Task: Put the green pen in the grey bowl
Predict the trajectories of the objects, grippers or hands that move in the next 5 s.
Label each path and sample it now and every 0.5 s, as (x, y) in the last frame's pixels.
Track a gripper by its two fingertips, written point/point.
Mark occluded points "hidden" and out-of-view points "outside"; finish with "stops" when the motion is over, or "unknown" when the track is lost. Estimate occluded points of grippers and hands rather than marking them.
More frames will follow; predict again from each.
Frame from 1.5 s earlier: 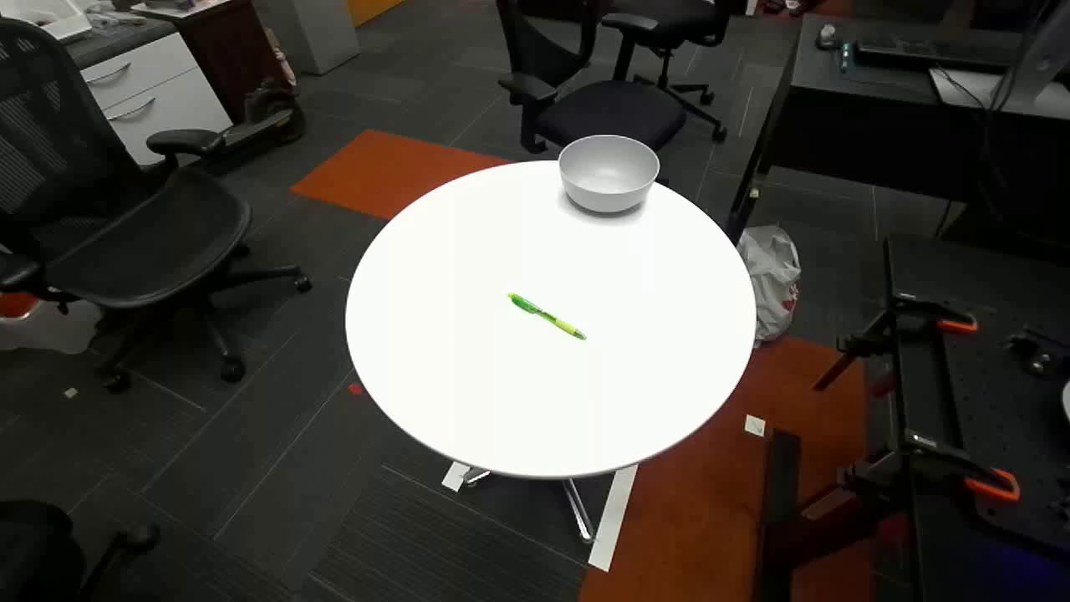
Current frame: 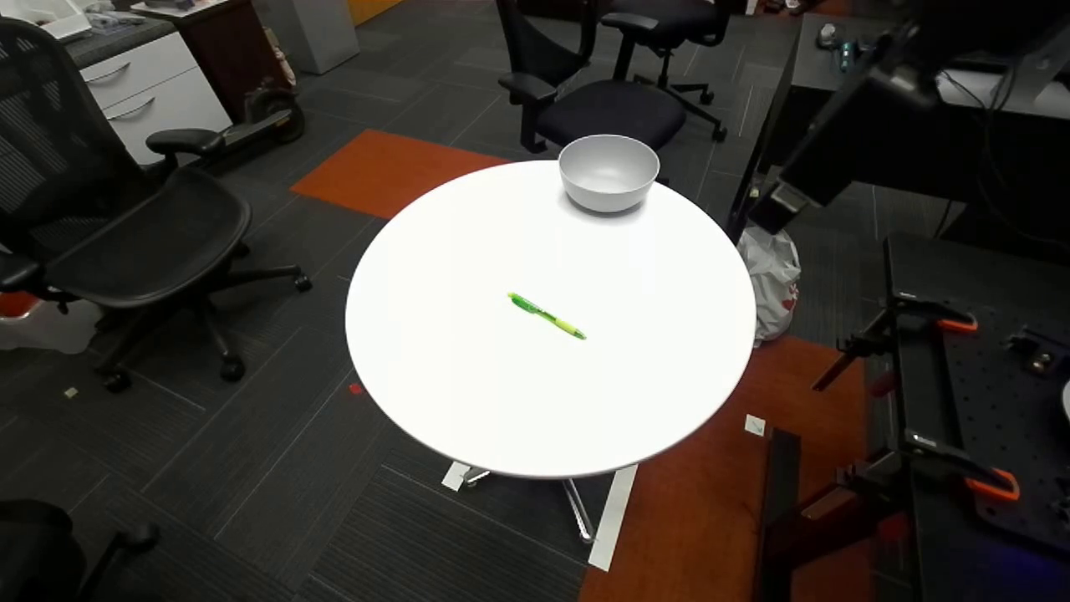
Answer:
green pen: (547, 316) (547, 316) (547, 316) (547, 316) (547, 316) (547, 316) (547, 316) (539, 303) (529, 286) (521, 260) (548, 162)
gripper: (807, 155)/(768, 217) (691, 196)/(648, 249) (626, 217)/(584, 266) (596, 256)/(553, 303) (582, 271)/(541, 313) (568, 274)/(528, 313) (563, 284)/(524, 321) (553, 302)/(534, 319) (544, 310)/(540, 313) (518, 254)/(514, 258) (547, 136)/(542, 139)

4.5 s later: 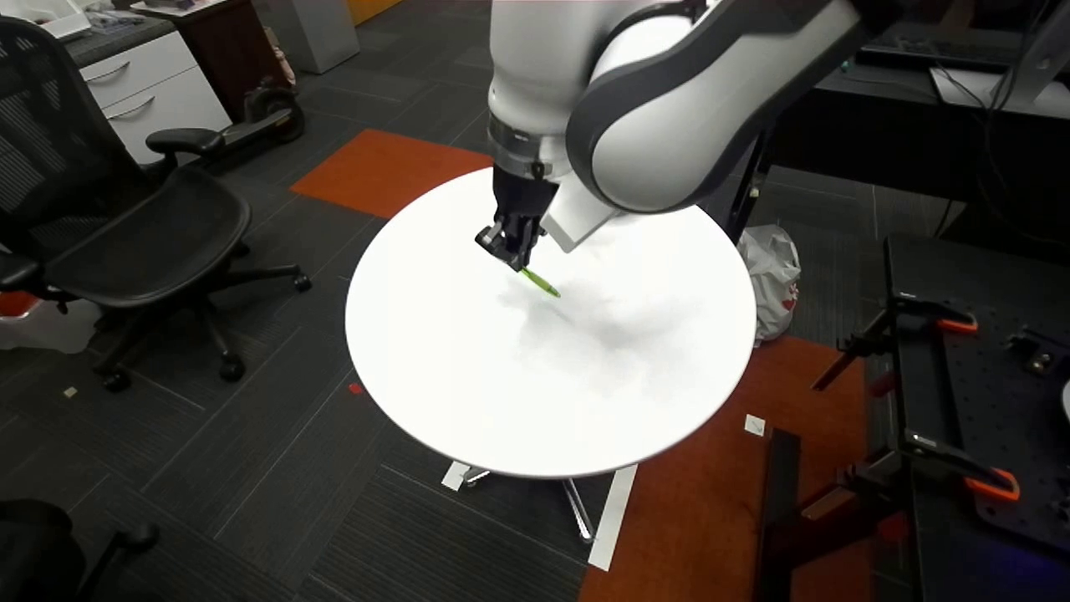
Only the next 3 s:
green pen: (520, 269) (545, 165) (589, 121) (607, 125) (615, 132) (609, 152) (603, 173)
gripper: (519, 262)/(515, 266) (543, 141)/(538, 144) (587, 108)/(582, 110) (604, 113)/(599, 115) (615, 118)/(610, 119) (623, 120)/(618, 121) (637, 118)/(604, 125)

